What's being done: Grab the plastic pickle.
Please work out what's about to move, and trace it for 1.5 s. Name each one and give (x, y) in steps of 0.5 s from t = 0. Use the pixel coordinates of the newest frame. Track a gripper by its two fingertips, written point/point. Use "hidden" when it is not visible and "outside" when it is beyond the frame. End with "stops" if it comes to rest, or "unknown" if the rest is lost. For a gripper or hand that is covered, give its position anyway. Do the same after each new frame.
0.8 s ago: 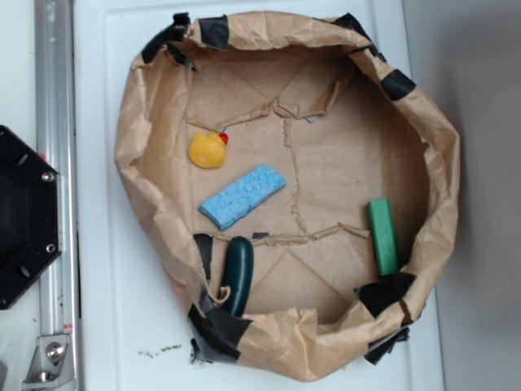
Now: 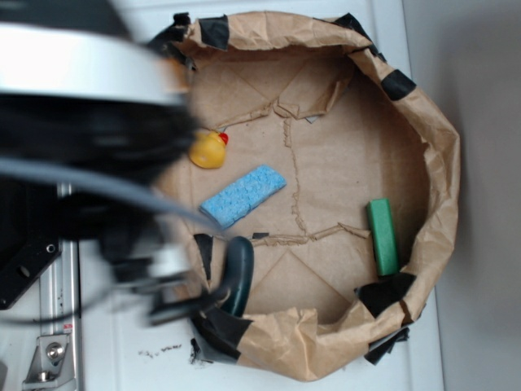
black robot gripper: (102, 175)/(151, 224) (193, 179)/(242, 227) (220, 201)/(266, 242) (216, 252)/(260, 273)

